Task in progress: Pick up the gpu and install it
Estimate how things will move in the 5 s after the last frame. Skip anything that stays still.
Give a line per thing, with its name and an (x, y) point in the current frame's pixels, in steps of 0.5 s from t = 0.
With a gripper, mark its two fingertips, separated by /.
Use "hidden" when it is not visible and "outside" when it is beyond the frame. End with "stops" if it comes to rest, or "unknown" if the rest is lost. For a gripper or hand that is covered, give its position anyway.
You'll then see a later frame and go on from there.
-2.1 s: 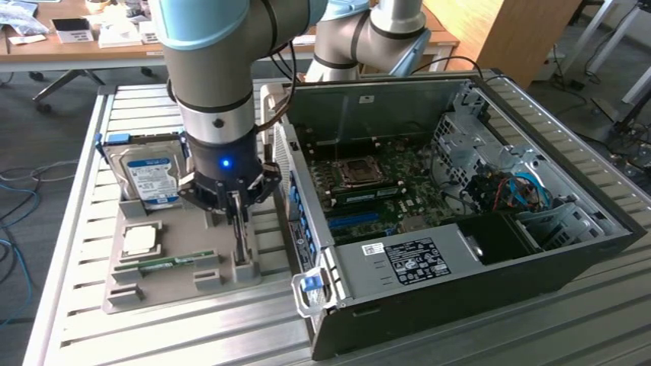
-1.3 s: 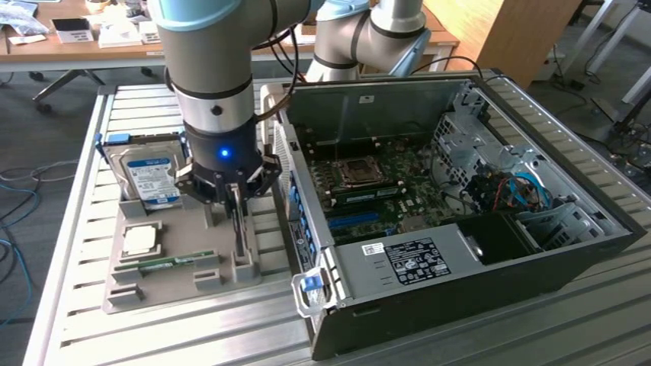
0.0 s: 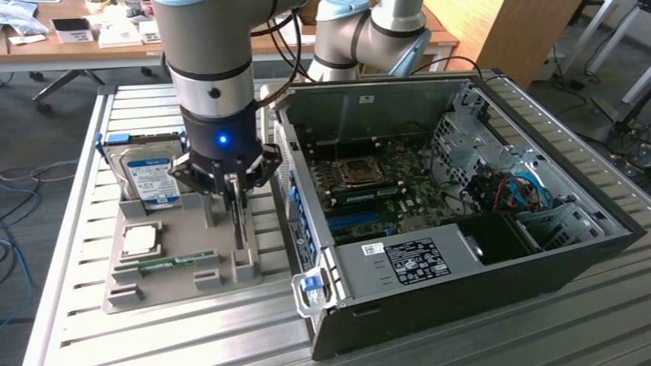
graphics card: (237, 208) (236, 203) (236, 198) (236, 196) (236, 194) (236, 190) (236, 183) (235, 174) (235, 168) stops
gripper: (244, 204)/(232, 206) (244, 199)/(231, 201) (243, 193)/(230, 195) (243, 191)/(230, 193) (243, 190)/(230, 192) (243, 187)/(230, 189) (243, 181)/(230, 183) (243, 174)/(229, 176) (242, 165)/(228, 167) stops

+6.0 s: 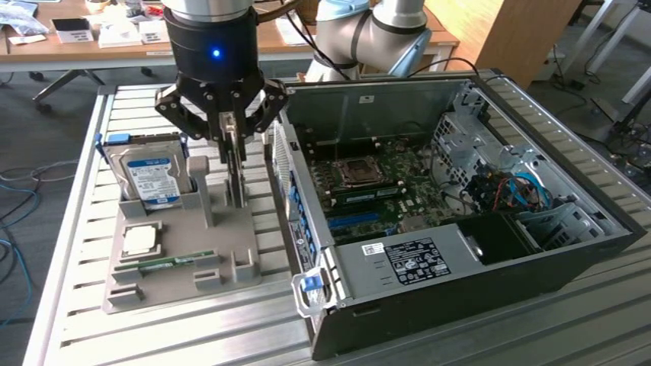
graphics card: (234, 159) (233, 151) (232, 144) (232, 137) (231, 131) (230, 125) (230, 119) (229, 113) (232, 113) (235, 112) (238, 112)
gripper: (241, 158)/(227, 160) (240, 152)/(226, 154) (240, 144)/(225, 145) (238, 133)/(223, 135) (237, 125)/(222, 126) (237, 120)/(221, 121) (236, 116)/(220, 118) (236, 116)/(220, 117) (236, 116)/(220, 117) (238, 115)/(222, 117) (243, 115)/(228, 116)

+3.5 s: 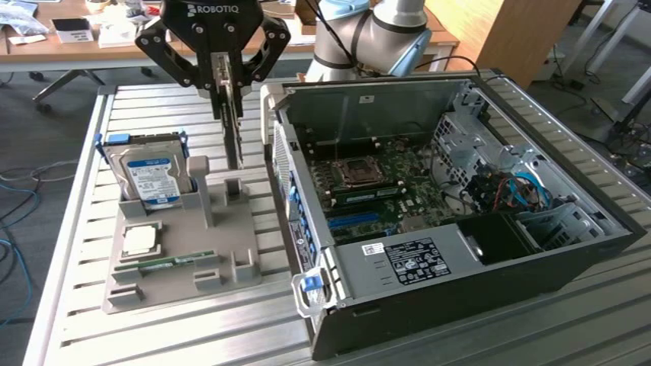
graphics card: (229, 113) (232, 113) (235, 112) (238, 112) (243, 112) (252, 111) (259, 110) (266, 110) (273, 110) (280, 110) (285, 109)
gripper: (236, 116)/(220, 117) (236, 116)/(220, 117) (238, 115)/(222, 117) (243, 115)/(228, 116) (250, 114)/(234, 116) (257, 113)/(241, 115) (264, 112)/(248, 114) (271, 111)/(255, 113) (277, 110)/(262, 112) (283, 110)/(268, 111) (287, 109)/(273, 111)

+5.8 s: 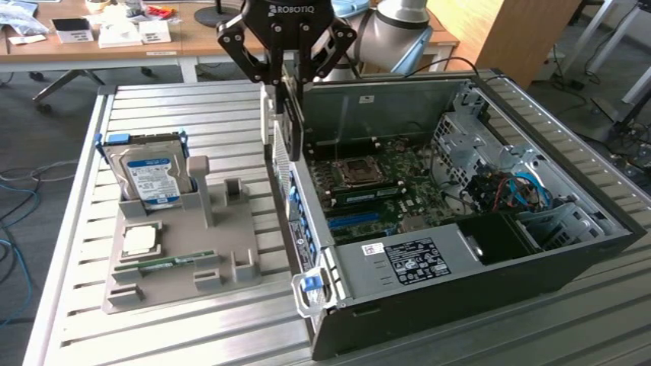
graphics card: (292, 109) (295, 109) (299, 109) (302, 109) (306, 109) (311, 109) (315, 109) (321, 109) (327, 109) (334, 109) (341, 109)
gripper: (294, 108)/(279, 110) (297, 108)/(283, 110) (300, 108)/(285, 109) (303, 107)/(289, 109) (307, 107)/(293, 108) (312, 106)/(298, 108) (317, 106)/(303, 107) (323, 105)/(309, 106) (330, 104)/(316, 106) (337, 103)/(323, 105) (344, 103)/(330, 104)

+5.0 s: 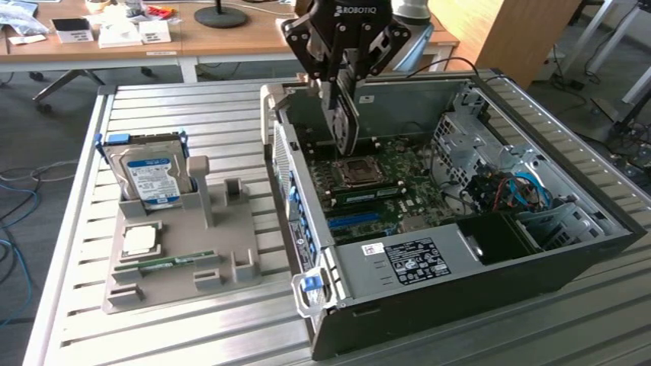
graphics card: (341, 109) (346, 109) (351, 108) (356, 108) (361, 108) (367, 108) (372, 107) (377, 107) (382, 107) (386, 107) (391, 106)
gripper: (344, 103)/(330, 104) (349, 102)/(336, 103) (355, 101)/(341, 103) (360, 101)/(346, 102) (365, 100)/(352, 101) (370, 99)/(357, 101) (376, 99)/(363, 100) (380, 98)/(368, 100) (385, 98)/(372, 99) (389, 97)/(377, 98) (394, 97)/(381, 98)

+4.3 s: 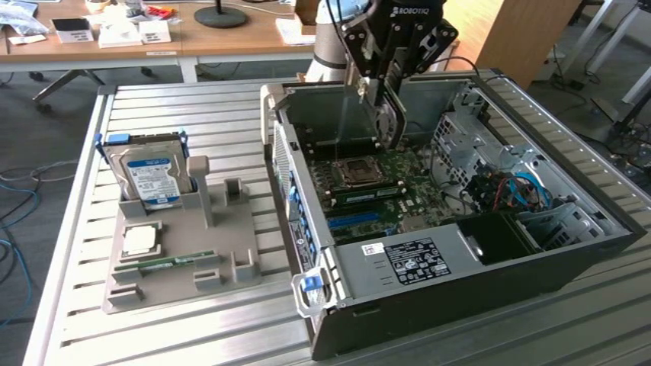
graphics card: (384, 107) (389, 106) (393, 106) (398, 106) (402, 106) (407, 106) (411, 105) (416, 105) (420, 105) (424, 104) (428, 104)
gripper: (387, 97)/(375, 99) (392, 97)/(379, 98) (397, 96)/(384, 98) (401, 96)/(389, 97) (406, 95)/(393, 96) (410, 95)/(398, 96) (415, 94)/(403, 95) (420, 93)/(408, 95) (425, 93)/(413, 94) (429, 92)/(417, 94) (434, 92)/(422, 93)

